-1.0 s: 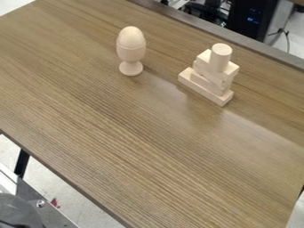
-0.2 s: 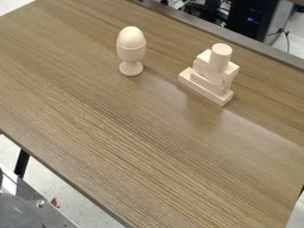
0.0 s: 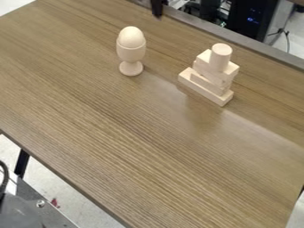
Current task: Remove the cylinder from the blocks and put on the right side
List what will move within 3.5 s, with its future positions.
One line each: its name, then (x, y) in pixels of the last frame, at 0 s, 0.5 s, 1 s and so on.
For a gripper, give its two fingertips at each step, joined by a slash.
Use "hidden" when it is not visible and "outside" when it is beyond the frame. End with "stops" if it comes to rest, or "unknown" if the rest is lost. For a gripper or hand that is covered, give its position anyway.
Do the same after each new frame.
wooden cylinder: (220, 58) (220, 58) (219, 58) (217, 56) (215, 55) (218, 58) (237, 80) (256, 103)
black robot gripper: (158, 17)/(207, 21) (184, 54)/(229, 61) (192, 65)/(232, 75) (196, 61)/(230, 69) (199, 56)/(228, 63) (205, 57)/(230, 63) (225, 79)/(249, 86) (245, 100)/(268, 110)

